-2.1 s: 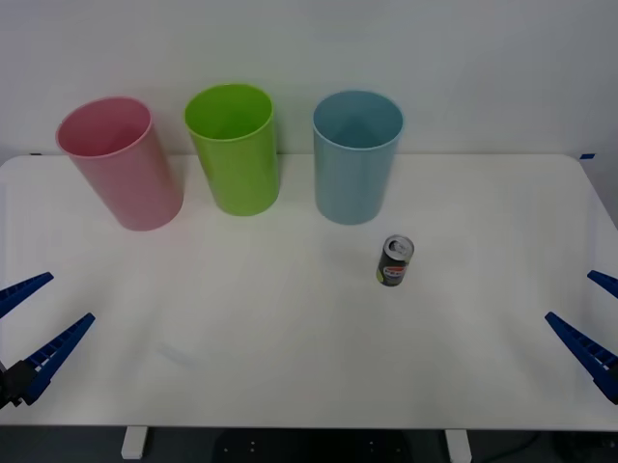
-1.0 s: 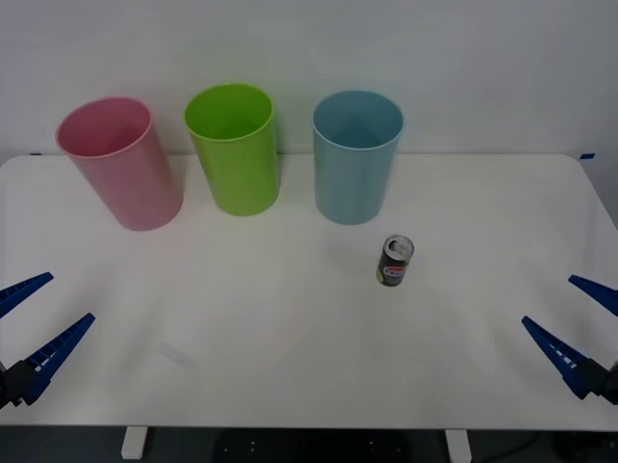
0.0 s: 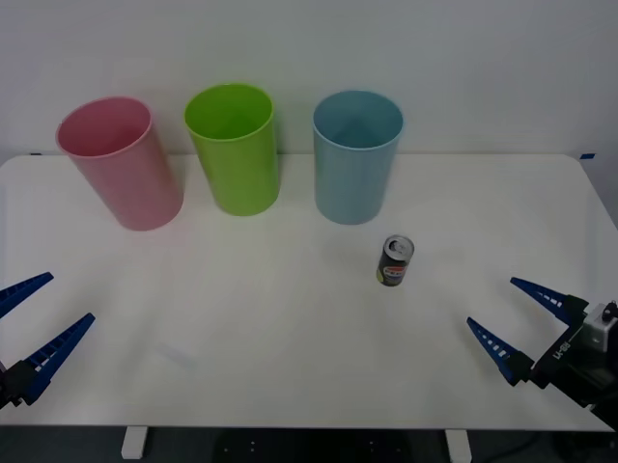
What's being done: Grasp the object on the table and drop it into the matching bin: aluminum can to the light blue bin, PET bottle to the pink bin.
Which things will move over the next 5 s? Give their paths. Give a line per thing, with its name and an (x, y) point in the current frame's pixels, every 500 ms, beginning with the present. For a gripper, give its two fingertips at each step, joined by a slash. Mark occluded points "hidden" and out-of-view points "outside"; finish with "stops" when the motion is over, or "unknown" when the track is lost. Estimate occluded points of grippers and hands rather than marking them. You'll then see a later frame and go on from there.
black Pepsi can: (395, 260) (395, 260) (395, 260) (395, 260) (395, 260) (395, 260) (395, 260) (397, 259) (400, 257) (415, 245) (437, 229)
right gripper: (469, 319)/(512, 280) (442, 313)/(486, 274) (421, 306)/(465, 268) (401, 299)/(445, 263) (386, 286)/(429, 252) (373, 274)/(416, 241) (370, 268)/(412, 236) (376, 263)/(410, 241) (383, 257)/(412, 244) (397, 244)/(426, 233) (417, 228)/(451, 221)

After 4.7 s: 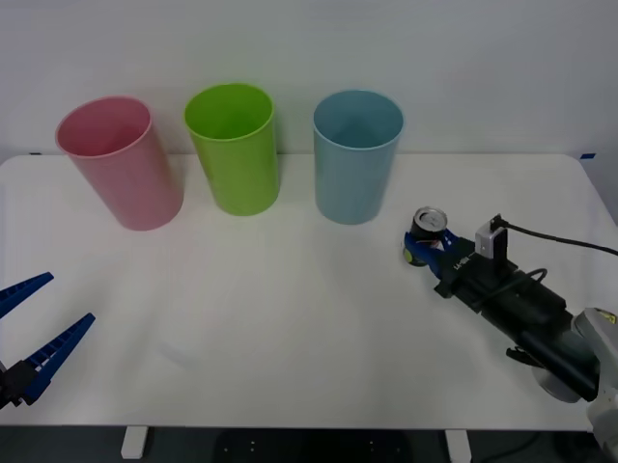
black Pepsi can: (425, 236) (447, 216) (463, 176) (445, 139) (428, 103) (406, 77) (378, 71) (361, 68) hidden hidden hidden
right gripper: (407, 235)/(436, 226) (427, 215)/(462, 210) (441, 174)/(479, 170) (424, 139)/(461, 132) (406, 103)/(442, 94) (385, 78)/(420, 67) (357, 70)/(390, 61) (338, 67)/(372, 56) (328, 73)/(371, 52) (351, 88)/(393, 62) (392, 122)/(432, 89)

